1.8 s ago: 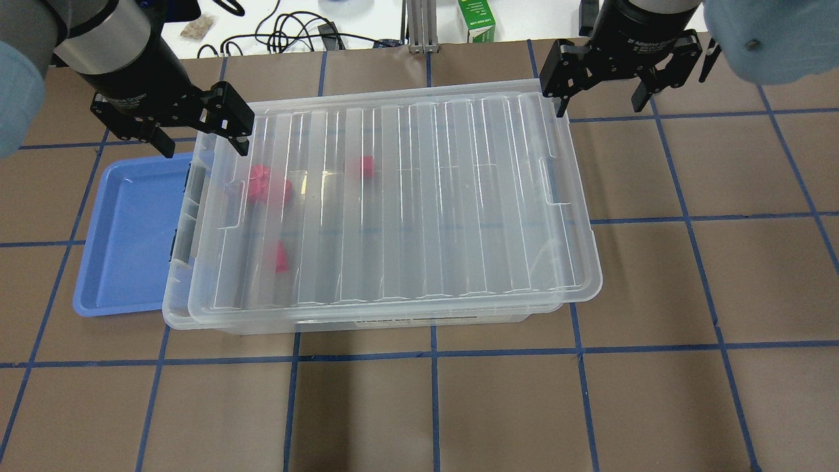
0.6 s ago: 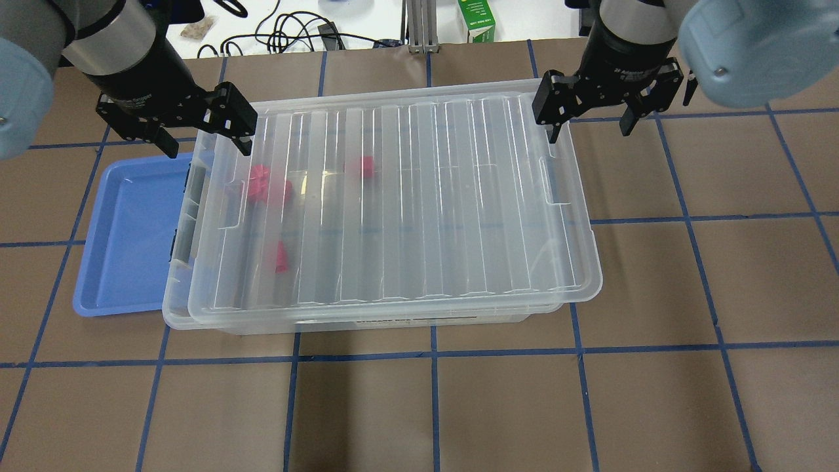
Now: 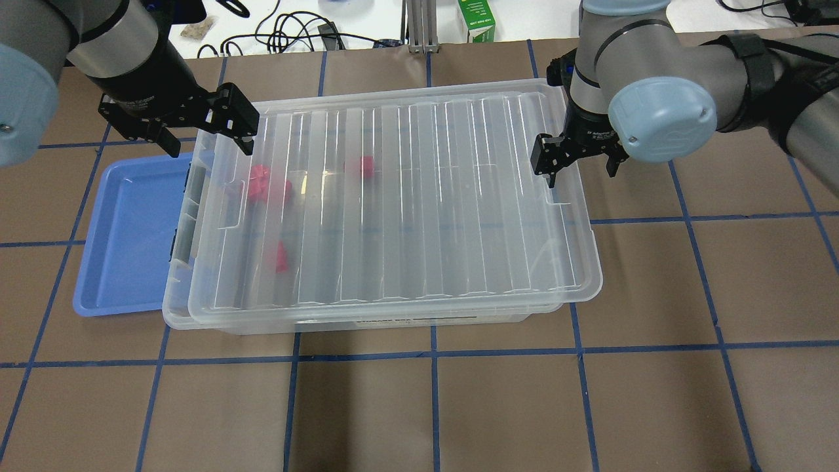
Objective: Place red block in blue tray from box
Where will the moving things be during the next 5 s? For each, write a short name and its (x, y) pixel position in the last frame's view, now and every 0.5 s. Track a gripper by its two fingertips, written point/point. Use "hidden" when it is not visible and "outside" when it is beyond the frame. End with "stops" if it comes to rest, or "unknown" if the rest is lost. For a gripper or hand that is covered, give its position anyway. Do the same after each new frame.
clear plastic box lid: (392, 201) (426, 198) (467, 196) (501, 194) (518, 193) (526, 194) stops
robot's left gripper: (182, 153)/(249, 150) (182, 153)/(249, 151) (180, 151)/(247, 148) (176, 146)/(244, 143) (176, 145)/(243, 142) (178, 146)/(245, 143) (178, 144)/(245, 142) (178, 145)/(245, 142) (177, 147)/(244, 145) (184, 157)/(249, 154) (200, 170)/(261, 168)
robot's right gripper: (552, 181)/(607, 172) (593, 180)/(649, 162) (643, 174)/(701, 155) (676, 173)/(735, 153) (697, 174)/(760, 156) (710, 172)/(774, 156) (657, 134)/(722, 116) (570, 121)/(635, 108) (559, 122)/(625, 112) stops

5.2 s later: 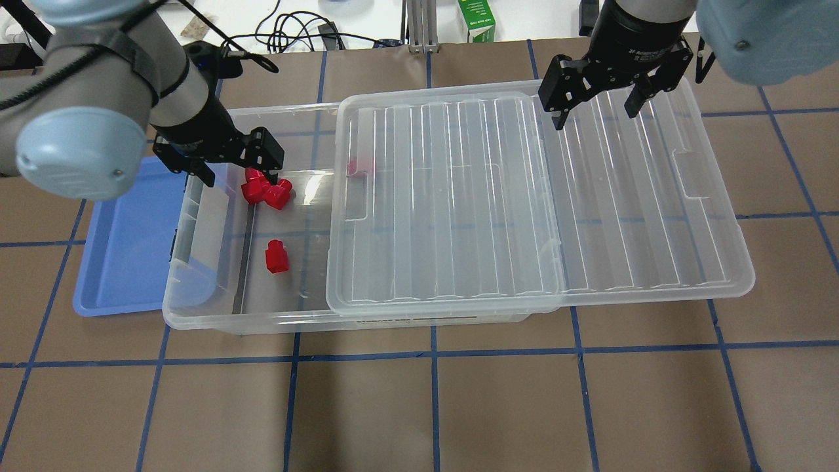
clear plastic box lid: (528, 194) (528, 194) (528, 194) (528, 194) (528, 194) (527, 194) (527, 194) (525, 194) (504, 194) (465, 196) (393, 202)
red block: (277, 257) (277, 257) (277, 257) (279, 257) (279, 258) (279, 258) (273, 253) (229, 198) (145, 184) (112, 199) (128, 235)
robot's left gripper: (219, 186)/(275, 184) (250, 225)/(299, 223) (261, 248)/(308, 246) (266, 254)/(310, 252) (261, 257)/(306, 255) (266, 262)/(298, 259) (269, 258)/(286, 256) (231, 201)/(251, 199) (128, 177)/(150, 175) (108, 206)/(126, 206) (120, 236)/(136, 237)
robot's right gripper: (559, 123)/(625, 113) (559, 123)/(625, 113) (558, 124)/(625, 113) (561, 123)/(628, 113) (582, 112)/(650, 103) (679, 112)/(748, 111) (735, 149)/(797, 146) (726, 182)/(783, 176) (706, 189)/(762, 182) (644, 186)/(698, 178) (582, 185)/(636, 178)

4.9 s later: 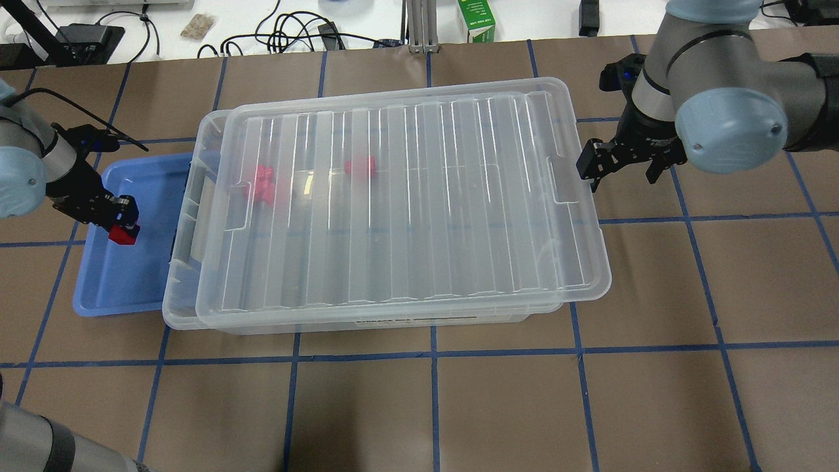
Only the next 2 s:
clear plastic box lid: (400, 202) (372, 203) stops
red block: (123, 232) (142, 243) stops
robot's left gripper: (119, 233)/(135, 233) (109, 227)/(137, 229) (83, 165)/(135, 168) (152, 134)/(218, 134) (165, 166)/(234, 163)
robot's right gripper: (593, 186)/(647, 179) (567, 176)/(622, 170) (560, 111)/(626, 103) (514, 118)/(583, 109) (511, 121)/(579, 112)

